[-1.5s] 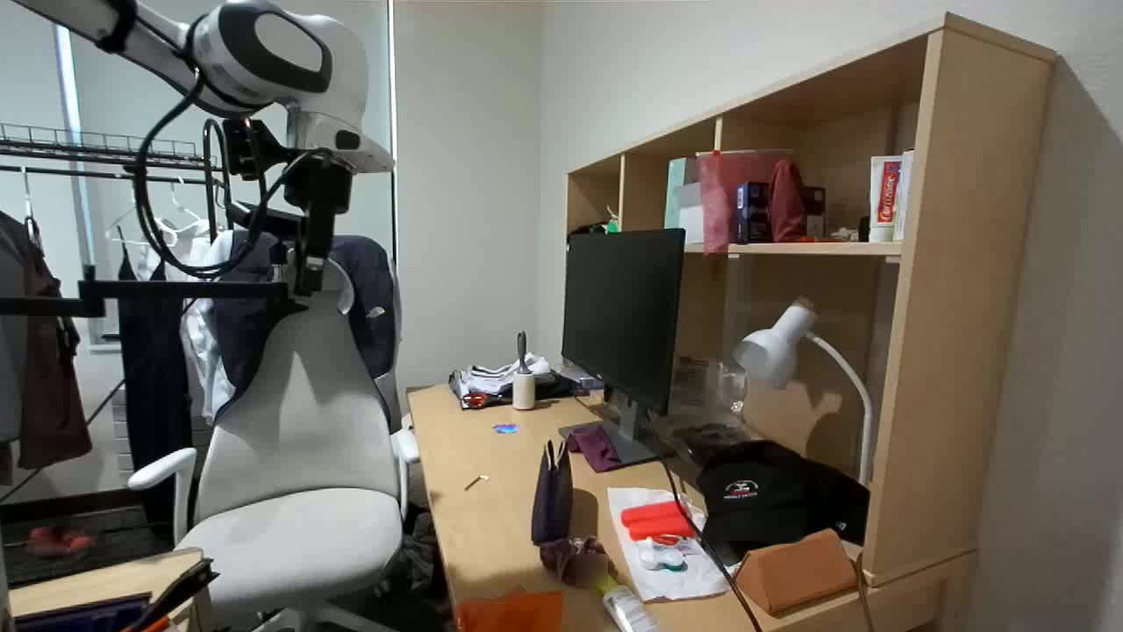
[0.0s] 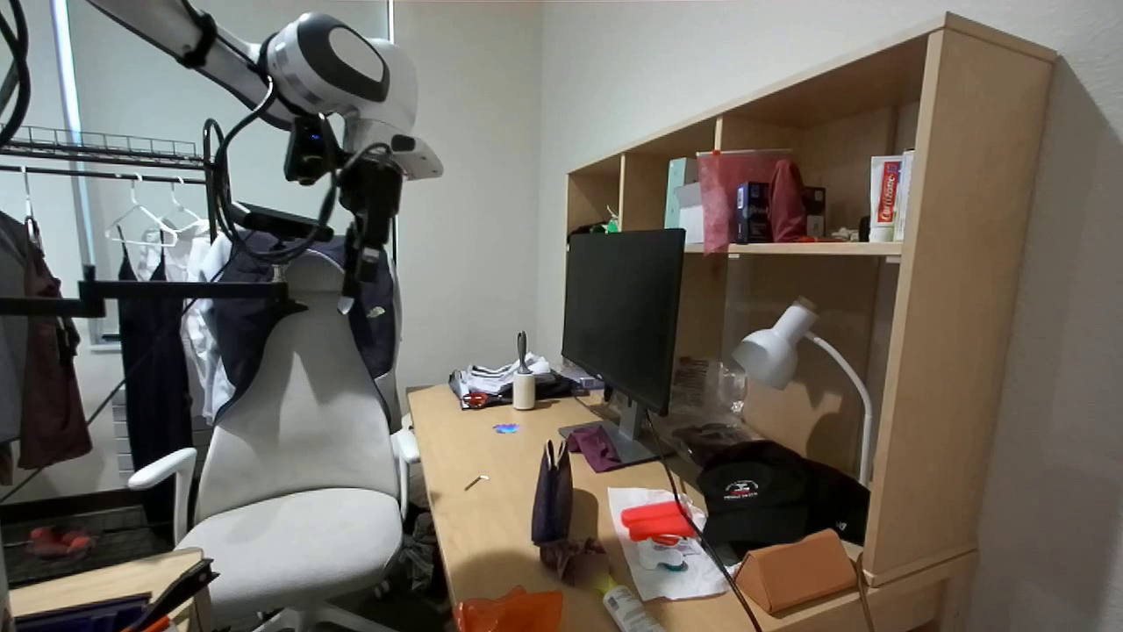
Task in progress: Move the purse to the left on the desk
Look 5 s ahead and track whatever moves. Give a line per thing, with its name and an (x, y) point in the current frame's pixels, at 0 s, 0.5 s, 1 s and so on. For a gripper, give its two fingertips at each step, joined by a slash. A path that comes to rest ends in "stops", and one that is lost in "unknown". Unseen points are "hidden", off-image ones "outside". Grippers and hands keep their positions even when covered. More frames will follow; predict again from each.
dark navy purse: (553, 497) (553, 497) (553, 497) (553, 497) (553, 497) (553, 497) (553, 497) (543, 494) (522, 488) (503, 480) (491, 467)
gripper: (367, 282)/(353, 297) (516, 362)/(475, 361) (554, 405)/(506, 400) (545, 439)/(496, 427) (544, 454)/(494, 439) (559, 447)/(510, 438) (565, 474)/(515, 465) (555, 489)/(523, 484) (532, 477)/(526, 476) (519, 471)/(514, 471) (509, 459)/(506, 459)

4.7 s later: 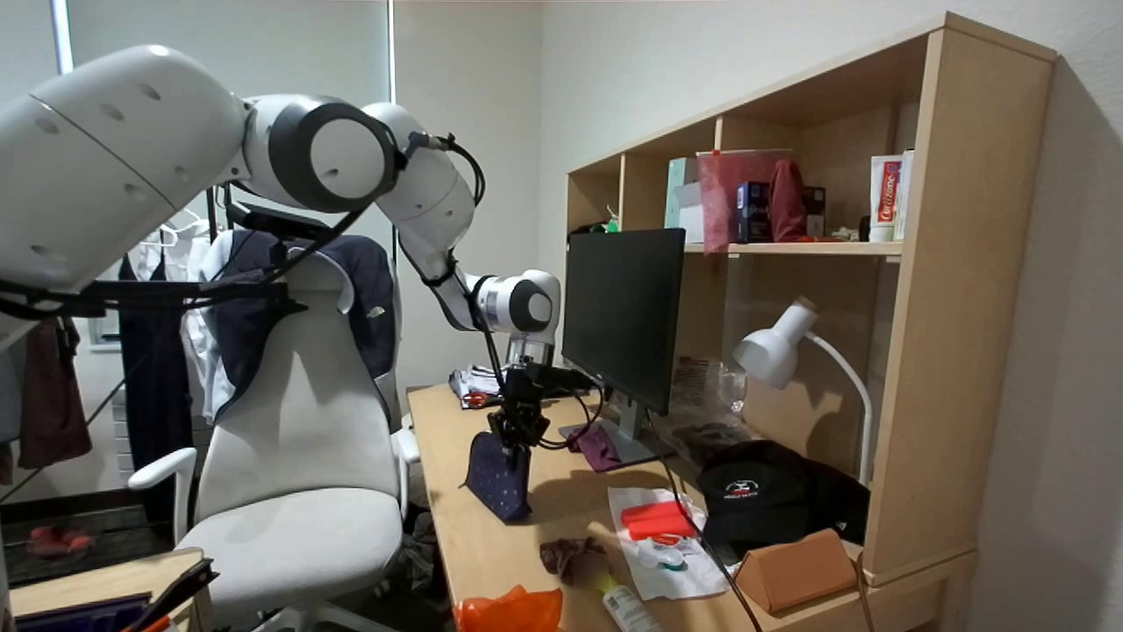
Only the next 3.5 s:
dark navy purse: (498, 478) (488, 461) (492, 456) stops
gripper: (515, 469)/(511, 469) (507, 453)/(504, 454) (503, 445)/(499, 444) (509, 453)/(501, 451) (525, 450)/(496, 444) (558, 432)/(512, 423) (565, 426)/(514, 406) (573, 441)/(525, 406)

